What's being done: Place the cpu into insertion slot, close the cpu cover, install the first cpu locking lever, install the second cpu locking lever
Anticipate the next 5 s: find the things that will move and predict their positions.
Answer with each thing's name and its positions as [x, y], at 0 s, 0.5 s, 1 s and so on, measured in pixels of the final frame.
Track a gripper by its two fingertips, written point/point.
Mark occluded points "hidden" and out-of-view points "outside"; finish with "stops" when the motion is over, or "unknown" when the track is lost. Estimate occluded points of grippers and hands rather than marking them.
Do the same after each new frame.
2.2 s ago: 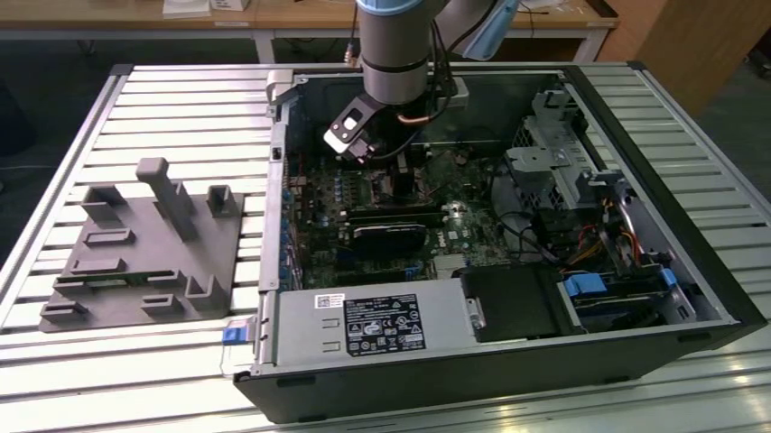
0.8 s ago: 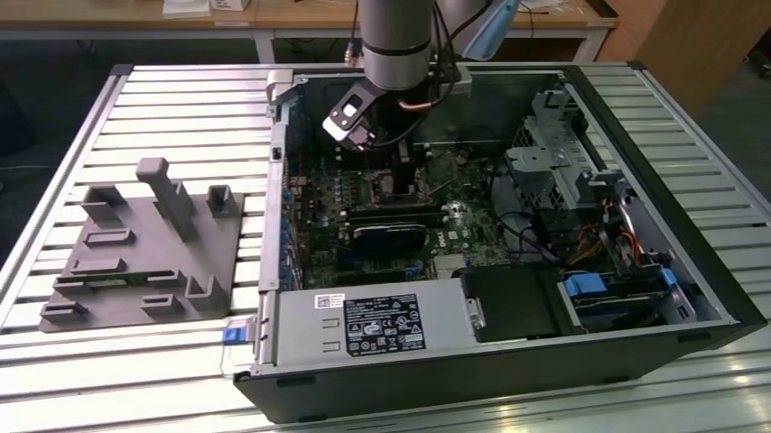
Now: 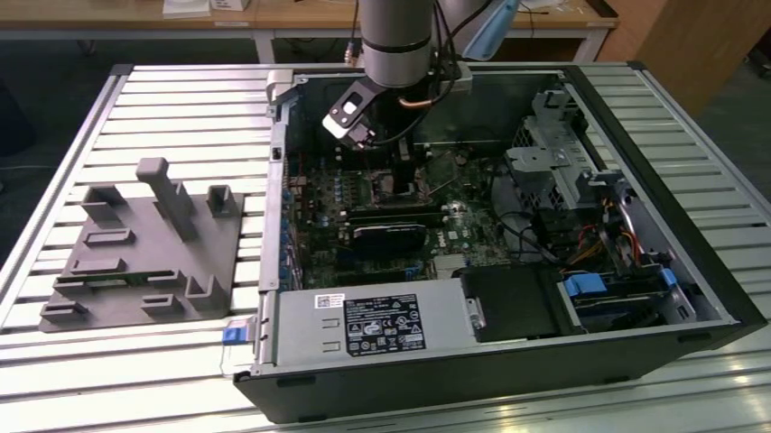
gripper: [401, 197]/[396, 173] [401, 195]/[397, 176] [400, 191]/[398, 181] [399, 186]/[398, 186] [399, 186]/[399, 186] [399, 184]/[399, 184] [399, 180]/[399, 180] stops

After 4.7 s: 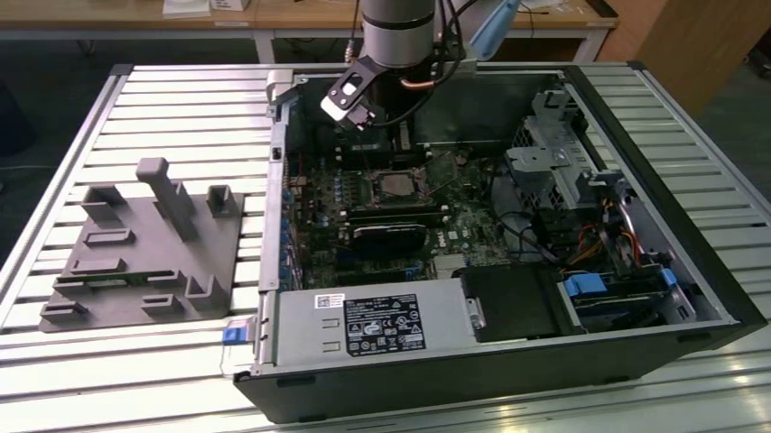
gripper: [400, 174]/[400, 174] [400, 175]/[400, 174] [400, 172]/[400, 171] [401, 168]/[400, 168] [403, 168]/[403, 168] [414, 167]/[414, 167] [426, 167]/[425, 166] [437, 166]/[437, 166] [449, 165]/[448, 165] [460, 165]/[460, 165] [466, 165]/[466, 165]

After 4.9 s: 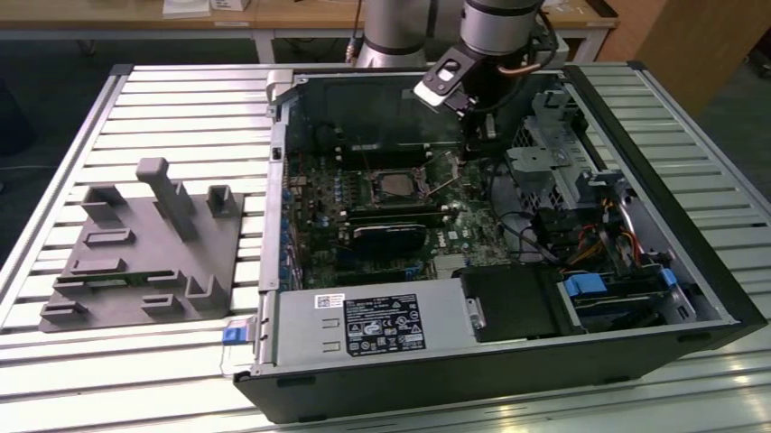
metal cpu locking lever: [442, 184] [442, 184] [442, 184] [442, 184] [442, 184] [441, 183] [439, 182] [437, 181] [432, 179] [427, 178] [421, 177]
gripper: [466, 165]/[466, 164] [466, 167]/[466, 167] [468, 168]/[467, 168] [466, 172]/[466, 172] [466, 172]/[466, 172] [460, 173]/[460, 173] [452, 173]/[452, 173] [451, 173]/[451, 173] [442, 174]/[442, 174] [435, 174]/[434, 174] [429, 175]/[429, 175]

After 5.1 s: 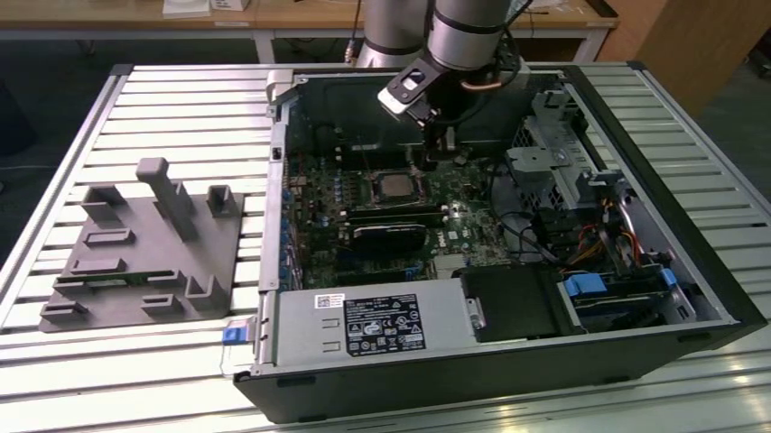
metal cpu locking lever: [420, 177] [415, 177] [409, 179] [406, 180] [405, 182] [403, 184] stops
gripper: [427, 175]/[427, 175] [418, 176]/[418, 176] [409, 178]/[409, 177] [403, 180]/[403, 180] [400, 183]/[400, 183] stops

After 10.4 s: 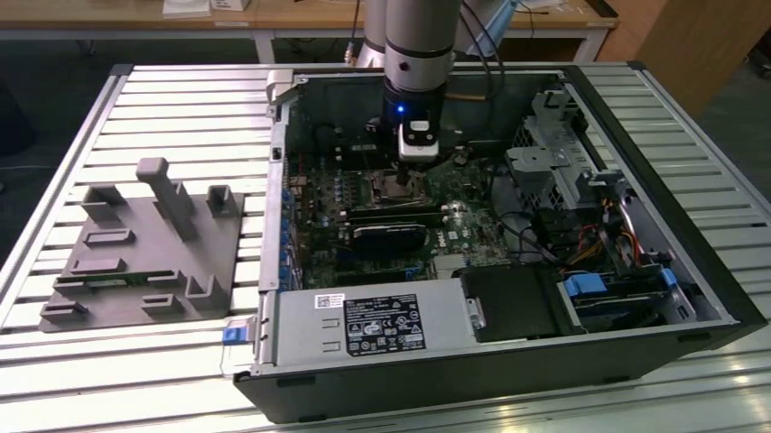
gripper: [404, 187]/[404, 187] [404, 187]/[404, 187] [404, 187]/[404, 187] [404, 187]/[404, 187] [404, 188]/[404, 187] [404, 188]/[404, 188] [405, 188]/[404, 188] [405, 187]/[405, 187] [402, 188]/[402, 188] [394, 188]/[393, 188] [384, 189]/[383, 189]

